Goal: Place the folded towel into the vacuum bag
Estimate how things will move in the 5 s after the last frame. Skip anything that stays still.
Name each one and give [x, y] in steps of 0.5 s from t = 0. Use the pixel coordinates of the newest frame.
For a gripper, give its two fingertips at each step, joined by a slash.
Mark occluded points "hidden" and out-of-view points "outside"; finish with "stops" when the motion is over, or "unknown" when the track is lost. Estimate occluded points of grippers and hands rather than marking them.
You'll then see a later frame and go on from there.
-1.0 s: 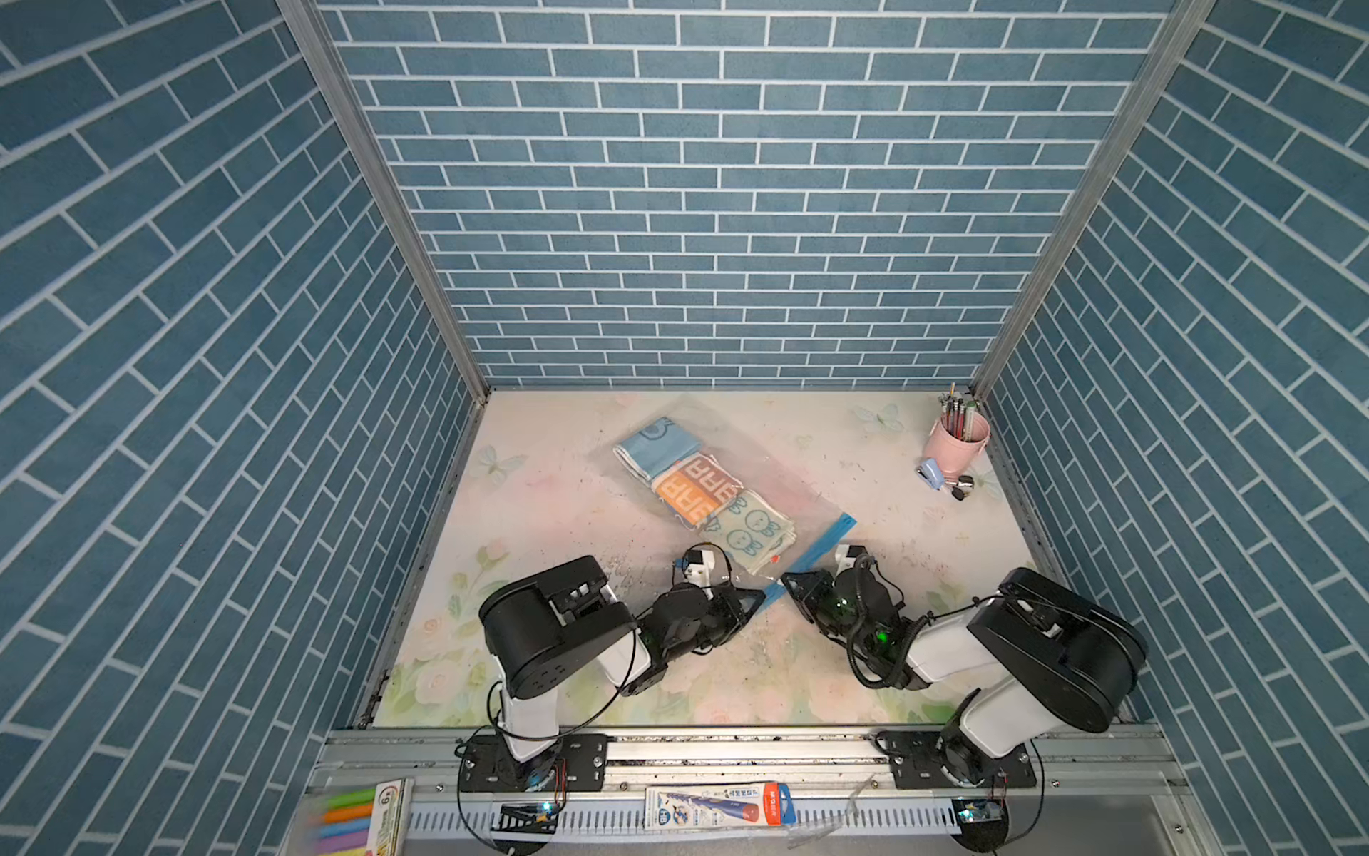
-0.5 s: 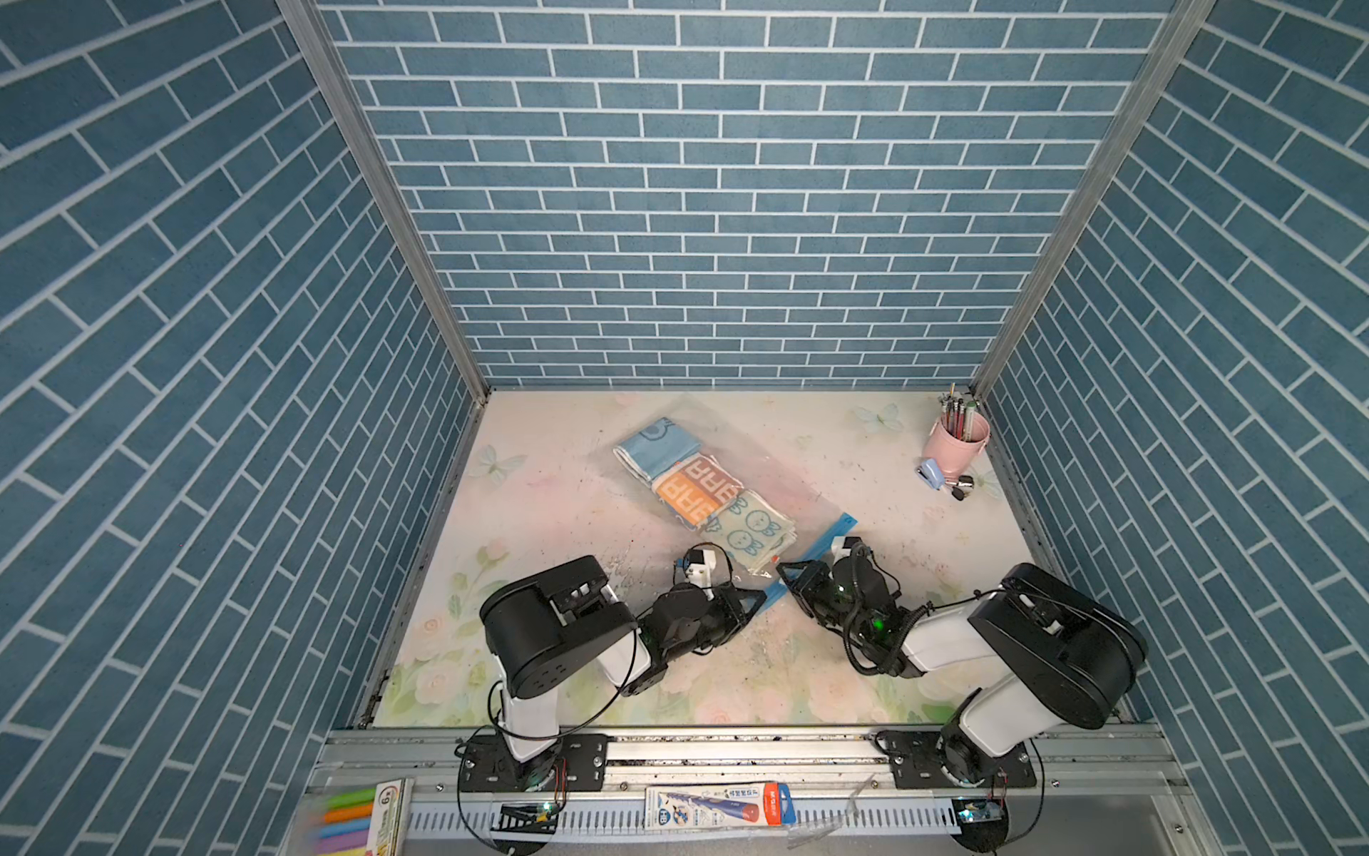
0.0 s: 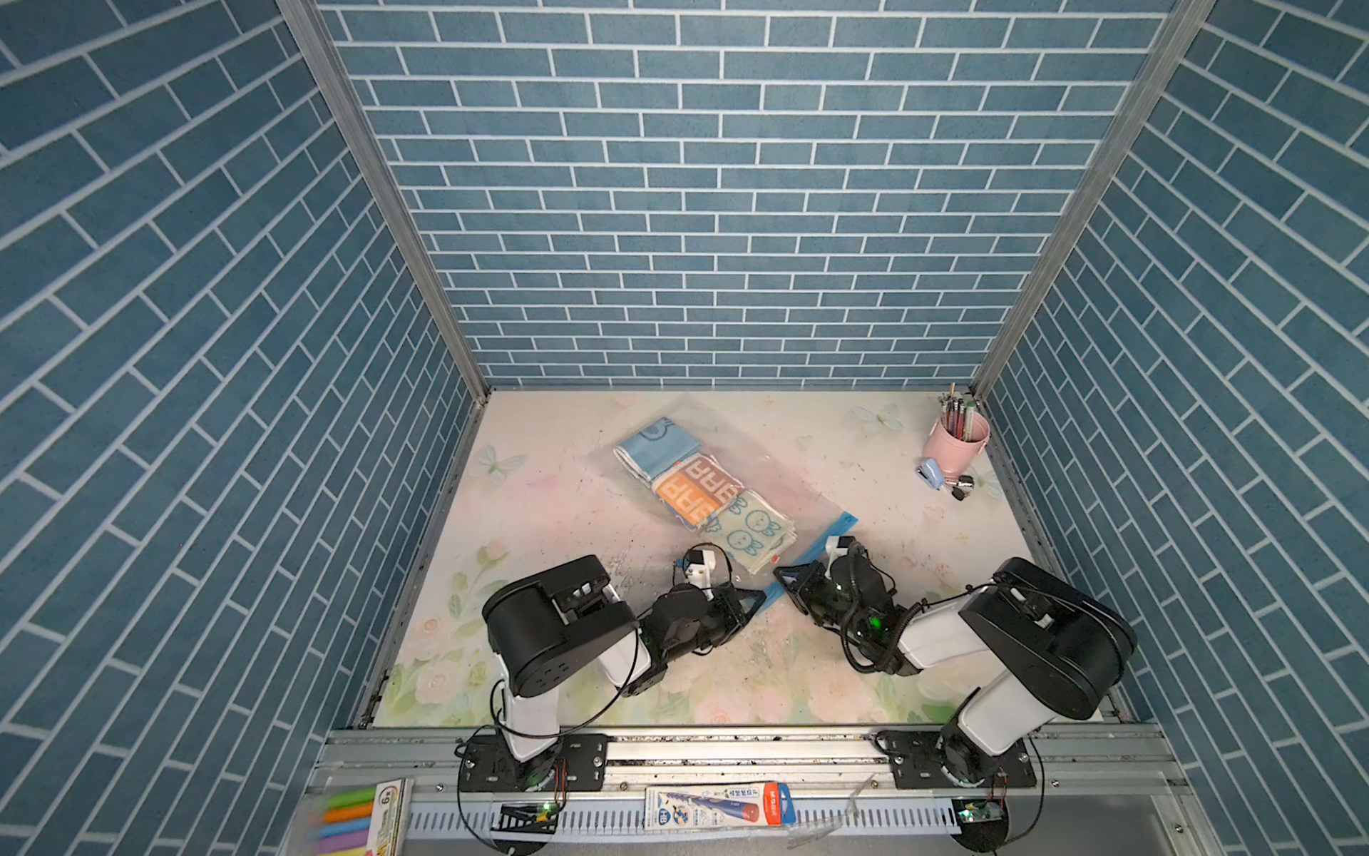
clear vacuum bag with blue zipper: [721, 499] [721, 499] [721, 499] [725, 497] [729, 497] [729, 501] [716, 507] [711, 512] [721, 524] [749, 529] [749, 529]
folded patterned towel: [704, 494] [704, 494] [704, 494] [710, 494] [714, 495] [714, 497] [701, 501] [696, 505] [704, 511] [732, 518] [732, 518]
robot's left gripper: [764, 597]/[765, 597] [763, 598]/[764, 597] [758, 594]/[758, 594] [756, 590]/[756, 590] [753, 593]/[754, 593] [740, 592]/[740, 592] [712, 597]/[712, 597] [701, 604]/[701, 604] [694, 607]/[694, 607] [681, 614]/[693, 604] [670, 603]/[687, 589]
robot's right gripper: [775, 571]/[777, 574] [777, 571]/[778, 573] [777, 566]/[778, 569] [784, 561]/[785, 563] [802, 558]/[803, 560] [814, 556]/[815, 559] [824, 552]/[825, 555] [823, 556]/[824, 559] [843, 553]/[844, 556] [867, 544]/[869, 550] [869, 554]/[884, 572]

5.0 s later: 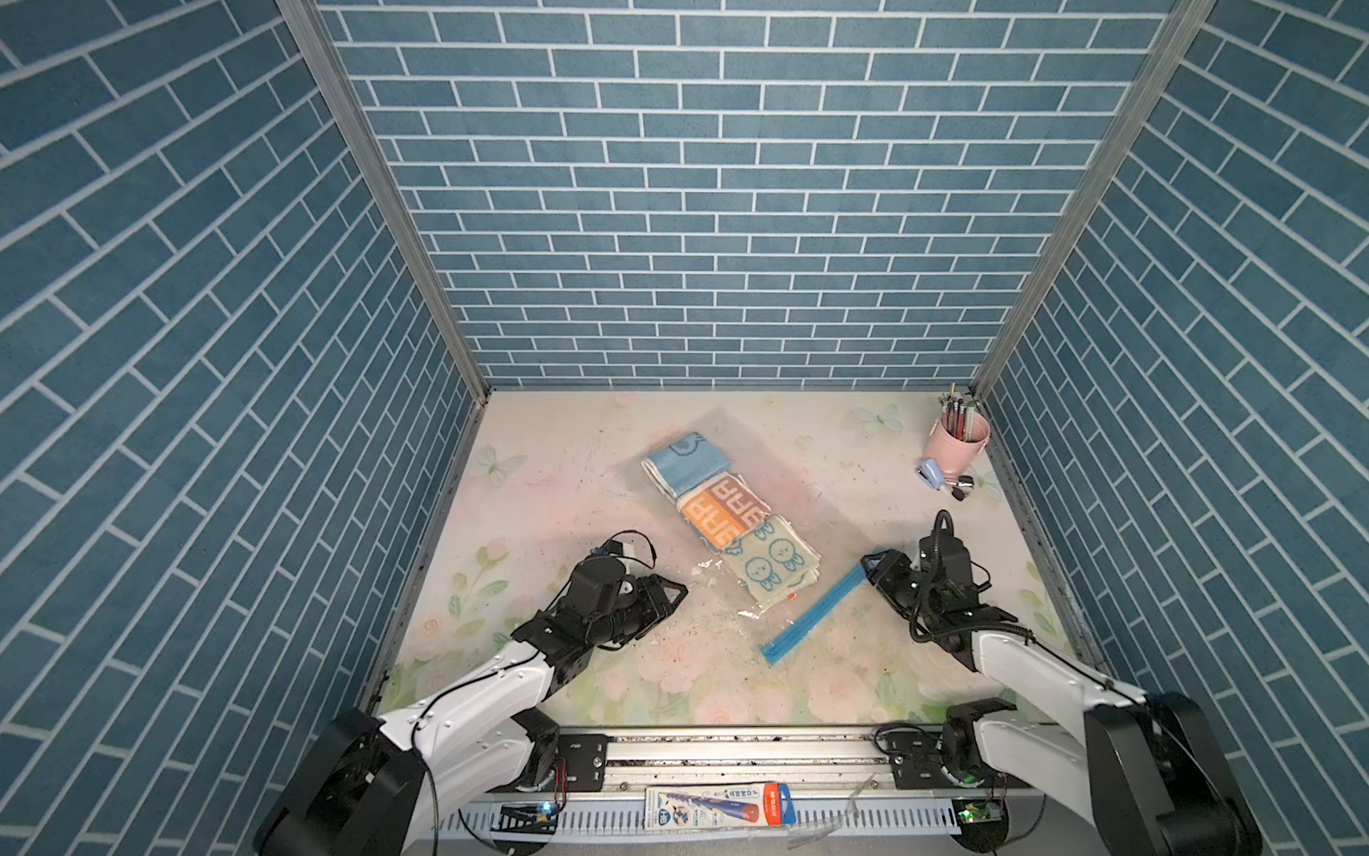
clear vacuum bag with blue zipper: [749, 529] [749, 529] [744, 529] [732, 529] [718, 529] stops
folded patterned towel: [732, 518] [732, 518] [727, 517] [717, 515] [706, 512] stops
robot's left gripper: [669, 604]/[687, 590] [677, 592]/[694, 578] [686, 580]/[697, 570] [685, 556]/[690, 552] [657, 530]/[663, 525] [589, 490]/[621, 474] [477, 501]/[538, 483] [508, 524]/[562, 514] [545, 509]/[595, 511] stops
robot's right gripper: [864, 556]/[878, 573] [895, 537]/[918, 560] [874, 548]/[881, 556] [861, 569]/[861, 569] [823, 592]/[823, 592] [858, 537]/[872, 545] [899, 503]/[925, 507] [908, 507]/[941, 508] [913, 498]/[943, 498] [911, 499]/[939, 498] [902, 498]/[948, 497]

